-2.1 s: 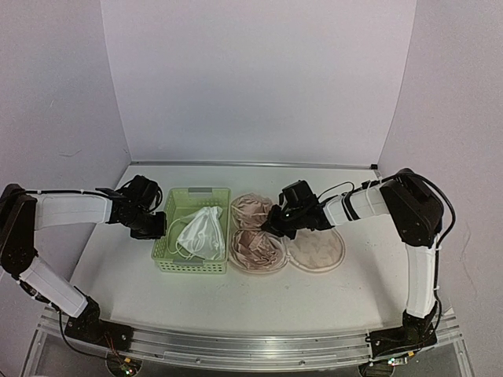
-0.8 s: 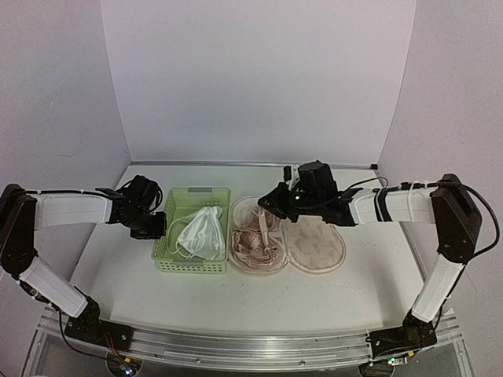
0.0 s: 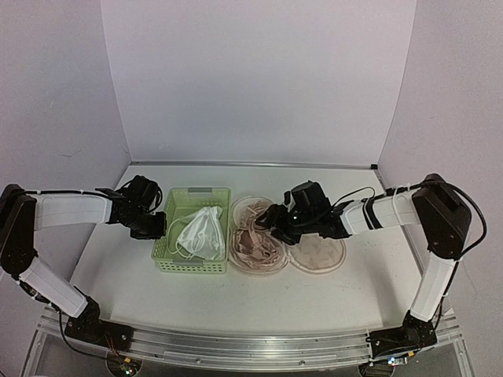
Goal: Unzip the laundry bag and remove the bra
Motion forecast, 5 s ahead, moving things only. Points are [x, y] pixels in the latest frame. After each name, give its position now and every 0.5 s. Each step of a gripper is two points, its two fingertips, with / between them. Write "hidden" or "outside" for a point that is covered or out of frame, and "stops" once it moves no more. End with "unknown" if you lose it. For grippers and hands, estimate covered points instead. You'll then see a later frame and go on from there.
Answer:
pink satin bra: [257, 240] [257, 240] [256, 236] [255, 234] [255, 232] [249, 201] [242, 182] [220, 166] [206, 199] [200, 218] [201, 229]
robot's right gripper: [256, 222]/[272, 234] [249, 219]/[271, 235] [246, 219]/[263, 232] [253, 226]/[255, 228] [255, 223]/[255, 223] [255, 186]/[256, 187] [248, 167]/[248, 168] [229, 145]/[229, 146] [209, 181]/[209, 182] [198, 204]/[198, 205] [204, 218]/[208, 220]

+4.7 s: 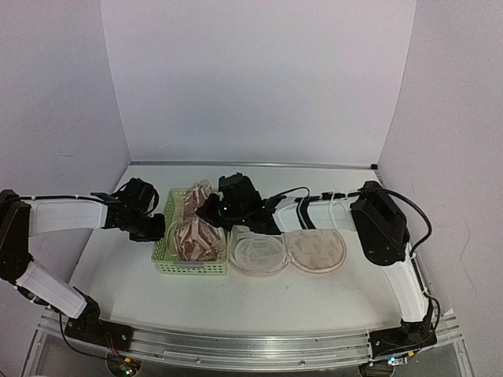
green plastic basket: [193, 231] [194, 232] [192, 230] [188, 226] [186, 223] stops
white satin garment: [201, 235] [202, 236] [200, 234] [197, 229] [196, 226] stops
robot's left gripper: [161, 234]/[162, 234] [162, 234]/[163, 234] [160, 234]/[161, 234] [155, 230]/[156, 230] [153, 225]/[156, 224] [144, 213]/[158, 211] [144, 190]/[164, 185] [146, 190]/[167, 184] [146, 189]/[167, 184] [146, 189]/[167, 184] [150, 191]/[171, 186]
robot's right gripper: [199, 212]/[200, 213] [202, 213]/[211, 220] [211, 205]/[224, 215] [263, 189]/[281, 198] [315, 208]/[339, 213] [332, 221]/[356, 227] [333, 232]/[347, 235] [330, 227]/[341, 230] [333, 227]/[337, 228] [338, 217]/[339, 217] [338, 197]/[339, 197]

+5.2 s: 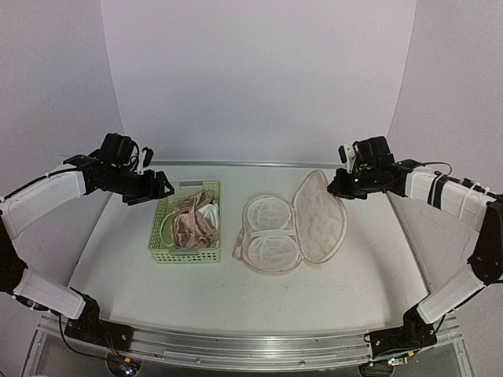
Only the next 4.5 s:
pink floral laundry bag: [292, 225] [280, 228] [272, 231] [271, 233] [267, 231] stops
robot's left gripper: [151, 196]/[173, 191] [158, 207]/[178, 203] [158, 208]/[178, 204] [158, 209]/[177, 205] [157, 208]/[177, 204] [153, 207]/[176, 203] [145, 198]/[172, 192] [130, 194]/[157, 185] [125, 193]/[152, 183] [118, 208]/[143, 196]
robot's right gripper: [330, 189]/[330, 189] [294, 187]/[295, 187] [264, 201]/[264, 201] [248, 215]/[248, 215] [236, 213]/[249, 217] [245, 190]/[270, 193] [302, 190]/[331, 193] [339, 192]/[368, 198] [359, 192]/[387, 201] [368, 190]/[396, 199]

